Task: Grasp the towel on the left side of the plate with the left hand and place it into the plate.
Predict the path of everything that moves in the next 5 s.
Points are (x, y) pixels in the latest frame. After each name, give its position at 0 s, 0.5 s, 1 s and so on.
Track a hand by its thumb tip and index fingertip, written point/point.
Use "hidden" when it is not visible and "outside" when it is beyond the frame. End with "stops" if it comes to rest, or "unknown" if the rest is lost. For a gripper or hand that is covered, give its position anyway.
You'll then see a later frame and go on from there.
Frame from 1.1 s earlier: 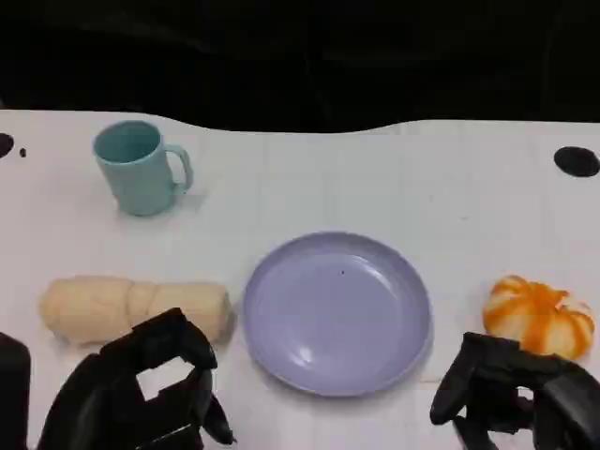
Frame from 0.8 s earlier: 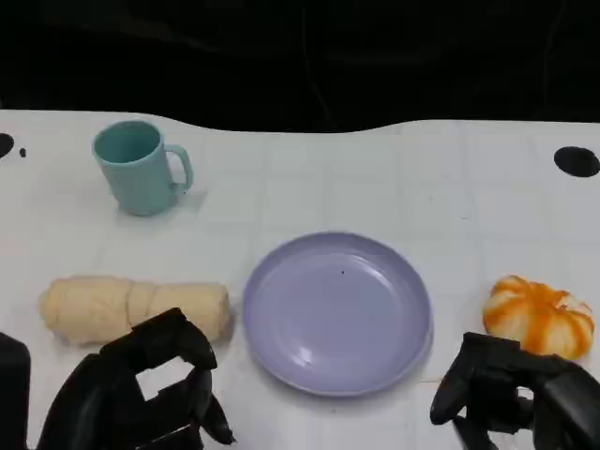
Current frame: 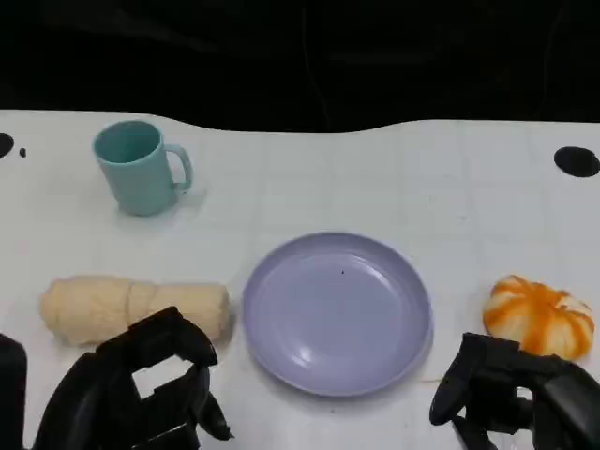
rolled beige towel: (135, 311) (135, 311) (135, 311) (135, 311) (134, 307) (133, 301) (133, 294) (184, 271) (271, 237) (307, 276) (337, 297)
left black robot hand: (228, 437)/(214, 363) (194, 352)/(205, 287) (142, 354)/(156, 231) (127, 343)/(160, 249) (136, 330)/(168, 252) (153, 323)/(174, 254) (170, 316)/(180, 257) (220, 302)/(232, 244) (292, 284)/(314, 220) (322, 312)/(354, 243) (326, 331)/(373, 228)
right black robot hand: (482, 448)/(434, 421) (477, 448)/(429, 423) (473, 448)/(426, 421) (475, 448)/(427, 423) (476, 448)/(428, 424) (477, 448)/(429, 423) (478, 448)/(430, 423) (475, 448)/(428, 425) (471, 448)/(423, 427) stops

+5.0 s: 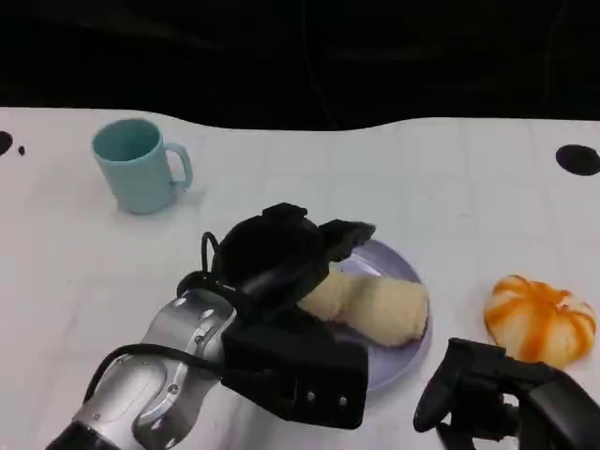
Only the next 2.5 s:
left black robot hand: (326, 331)/(373, 228) (296, 301)/(357, 197) (273, 296)/(318, 222) (249, 328)/(270, 272) (222, 406)/(217, 337) (220, 432)/(208, 358)

